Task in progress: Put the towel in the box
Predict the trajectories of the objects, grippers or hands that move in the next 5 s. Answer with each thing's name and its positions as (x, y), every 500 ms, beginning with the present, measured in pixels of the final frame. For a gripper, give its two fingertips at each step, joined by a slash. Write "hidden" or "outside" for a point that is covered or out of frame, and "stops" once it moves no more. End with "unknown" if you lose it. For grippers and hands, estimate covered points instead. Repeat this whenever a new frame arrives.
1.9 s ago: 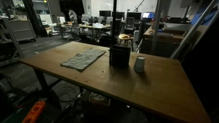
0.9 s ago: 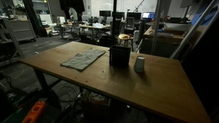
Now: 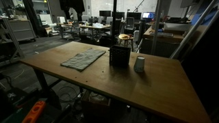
gripper: (81, 21)/(70, 19) (80, 23)/(69, 21) (75, 22)/(65, 21) (84, 26)/(74, 25) (88, 35)/(79, 34) (84, 44)/(75, 42) (91, 50)/(82, 47) (93, 53)/(84, 51) (90, 56)/(81, 53) (89, 56)/(80, 53) (88, 57)/(83, 55)

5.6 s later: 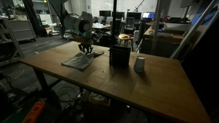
grey towel: (82, 60) (90, 55) (99, 50) (105, 48) (108, 50) (111, 52) (113, 54) stops
gripper: (86, 55)/(84, 55) (91, 45)/(90, 44) (101, 34)/(100, 34) (111, 33)/(110, 33) (119, 36)/(118, 36) (117, 41)/(116, 41) (119, 49)/(117, 48) (124, 52)/(122, 52) (121, 56)/(119, 55) (116, 57)/(114, 57) (117, 57)/(116, 57)

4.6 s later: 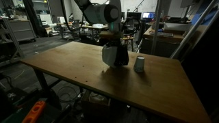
gripper: (116, 57)/(114, 57) (118, 57)/(117, 57) (126, 53)/(119, 51) (131, 43)/(119, 41) (124, 43)/(113, 40) (112, 49)/(102, 45) (106, 55)/(98, 50) (107, 58)/(98, 53) (111, 64)/(101, 59) (113, 68)/(103, 63) (117, 65)/(108, 61)

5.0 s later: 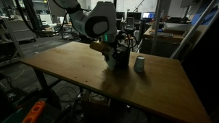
grey towel: (115, 55) (115, 55) (115, 55) (117, 52) (117, 47) (116, 46) (117, 47) (118, 48) (118, 49) (117, 49) (115, 50)
gripper: (117, 65)/(108, 61) (115, 68)/(111, 66) (114, 66)/(113, 66) (119, 54)/(118, 54) (119, 43)/(118, 42) (114, 42)/(113, 42) (116, 44)/(115, 44) (121, 45)/(120, 45) (122, 46)/(121, 46) (119, 48)/(118, 48) (116, 49)/(115, 49)

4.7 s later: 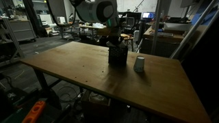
grey towel: (116, 50) (114, 50) (111, 51) (110, 51) (109, 50) (110, 48) stops
black perforated box: (118, 55) (116, 55) (112, 55) (111, 55) stops
gripper: (117, 49)/(116, 48) (115, 51)/(114, 51) (112, 54)/(111, 54) (110, 56)/(110, 56) (110, 56)/(109, 56) (116, 46)/(114, 46) (118, 42)/(117, 42) (116, 42)/(115, 42) (116, 42)/(108, 41) (117, 39)/(106, 39) (113, 35)/(108, 35)

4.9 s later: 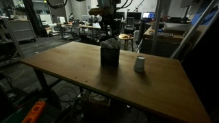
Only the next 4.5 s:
grey towel: (110, 47) (110, 47) (110, 47) (110, 49) (109, 51) stops
gripper: (114, 36)/(108, 35) (109, 34)/(108, 34) (109, 37)/(108, 37) (108, 43)/(107, 42) (106, 49)/(105, 49) (104, 52)/(104, 51) (105, 51)/(105, 51) (110, 44)/(109, 44) (112, 41)/(112, 41) (113, 44)/(113, 44)

